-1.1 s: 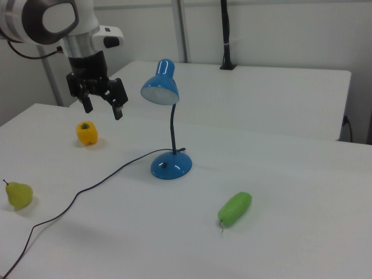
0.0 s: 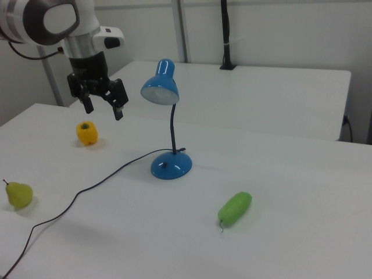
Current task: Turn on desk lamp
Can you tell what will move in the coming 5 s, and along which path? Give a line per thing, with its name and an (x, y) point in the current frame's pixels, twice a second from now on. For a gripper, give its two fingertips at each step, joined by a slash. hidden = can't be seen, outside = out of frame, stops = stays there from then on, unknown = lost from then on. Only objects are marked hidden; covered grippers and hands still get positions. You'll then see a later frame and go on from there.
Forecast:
black robot gripper: (90, 112)/(119, 119) (96, 116)/(115, 121) (102, 121)/(112, 123) (110, 127)/(113, 128) (123, 140)/(126, 140) (136, 152)/(139, 153) (148, 156)/(150, 156) (155, 156)/(158, 156) (159, 156)/(161, 157) (161, 159)/(163, 159) (163, 161)/(165, 162)

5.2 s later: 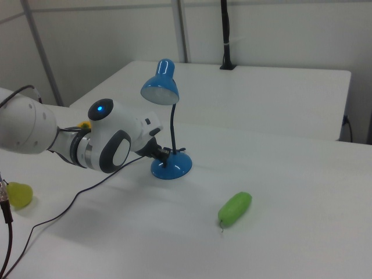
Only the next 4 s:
black robot gripper: (163, 162)/(166, 163) (163, 163)/(166, 163) (154, 163)/(158, 164) (138, 164)/(143, 165) (120, 157)/(130, 160) (94, 123)/(118, 129) (88, 111)/(116, 117) (87, 106)/(117, 111) (87, 102)/(118, 106)

